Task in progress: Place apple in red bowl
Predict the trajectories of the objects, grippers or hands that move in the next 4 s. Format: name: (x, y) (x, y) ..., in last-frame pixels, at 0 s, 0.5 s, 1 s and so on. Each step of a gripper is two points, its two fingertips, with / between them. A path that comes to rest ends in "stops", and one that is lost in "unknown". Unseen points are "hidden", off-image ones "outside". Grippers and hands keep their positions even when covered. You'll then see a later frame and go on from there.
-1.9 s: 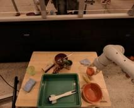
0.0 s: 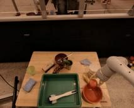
red-orange apple: (93, 83) (94, 85) (94, 86) (94, 87) (93, 88) (93, 89) (94, 90) (93, 91) (93, 92)
robot gripper: (90, 81)/(97, 85) (90, 83)/(98, 87) (91, 84)/(99, 88) (90, 85)/(98, 90) (89, 86)/(98, 91) (89, 87)/(98, 91) (90, 87)/(98, 92) (88, 85)/(102, 92) (87, 84)/(104, 92)

